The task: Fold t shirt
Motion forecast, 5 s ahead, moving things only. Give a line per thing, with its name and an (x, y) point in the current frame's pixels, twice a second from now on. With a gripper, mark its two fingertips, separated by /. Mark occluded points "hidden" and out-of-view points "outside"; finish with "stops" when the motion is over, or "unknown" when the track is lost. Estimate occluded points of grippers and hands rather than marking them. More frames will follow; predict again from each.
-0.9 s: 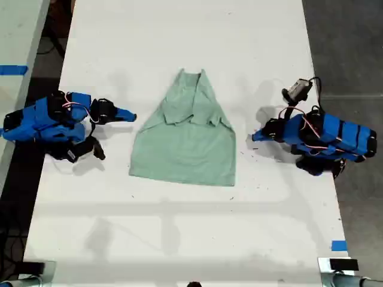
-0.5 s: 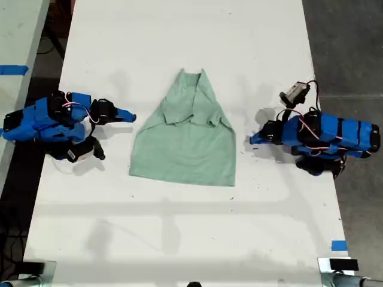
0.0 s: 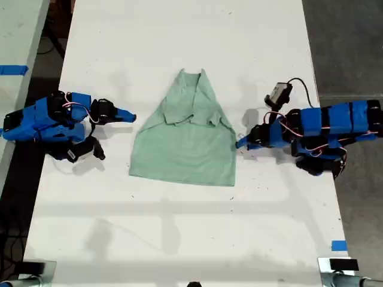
green t-shirt: (186, 138) (186, 138) (186, 138) (174, 137) stops
robot's right gripper: (245, 145)/(252, 148) (235, 149)/(246, 152) (230, 147)/(231, 147) (186, 143)/(187, 143) (184, 145)/(194, 144) (237, 140)/(238, 140) (248, 139)/(248, 139) stops

